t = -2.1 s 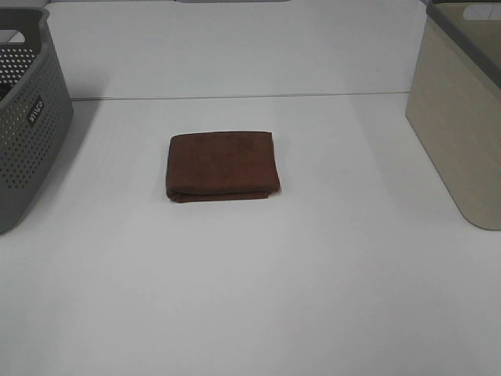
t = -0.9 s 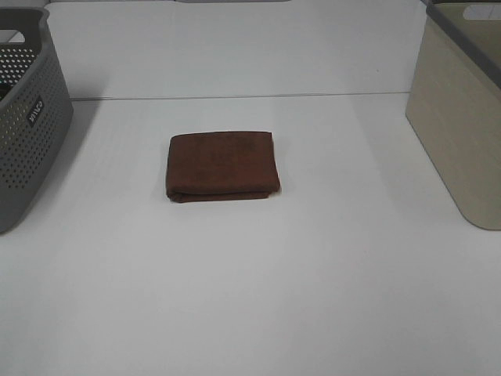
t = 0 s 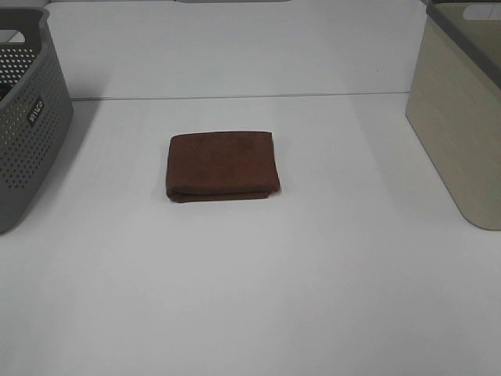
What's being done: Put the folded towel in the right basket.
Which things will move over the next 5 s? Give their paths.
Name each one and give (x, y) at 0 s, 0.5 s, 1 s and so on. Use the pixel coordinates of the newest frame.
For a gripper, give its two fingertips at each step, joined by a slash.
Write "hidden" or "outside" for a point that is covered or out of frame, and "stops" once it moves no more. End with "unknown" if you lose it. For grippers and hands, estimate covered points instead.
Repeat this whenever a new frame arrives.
black robot gripper: outside outside outside outside outside outside (304, 56)/(345, 70) (281, 122)/(317, 136) (269, 140)/(296, 152) (261, 144)/(279, 152) (252, 148)/(261, 153)

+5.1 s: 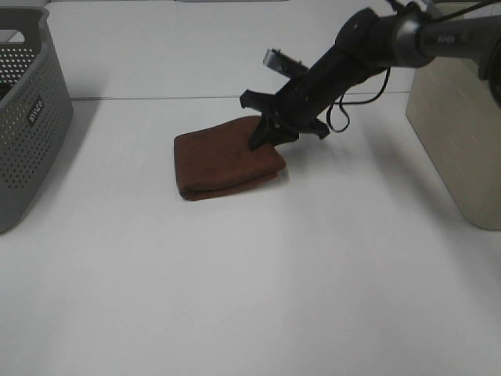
folded brown towel: (229, 158) (290, 45) (385, 5) hidden hidden hidden hidden hidden hidden hidden hidden

